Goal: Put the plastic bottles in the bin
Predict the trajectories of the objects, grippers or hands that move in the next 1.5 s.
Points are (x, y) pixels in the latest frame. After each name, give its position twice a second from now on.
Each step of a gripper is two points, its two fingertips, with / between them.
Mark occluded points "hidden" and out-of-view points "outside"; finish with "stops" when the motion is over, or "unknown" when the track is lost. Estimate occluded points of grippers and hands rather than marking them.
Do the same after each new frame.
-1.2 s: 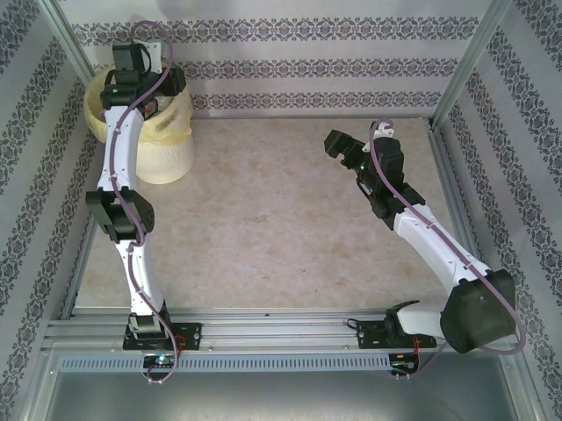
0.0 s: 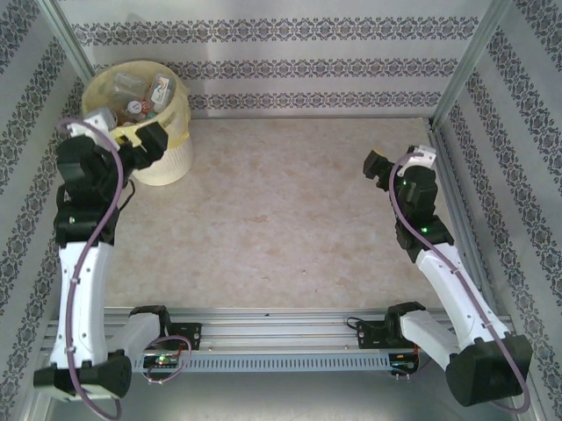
robot's left gripper: (128, 137)/(158, 125) (140, 205)/(166, 189) (143, 214)/(172, 202) (158, 203)/(187, 199)
robot's right gripper: (377, 152)/(408, 164) (394, 194)/(425, 206) (371, 190)/(400, 194) (363, 192)/(392, 193)

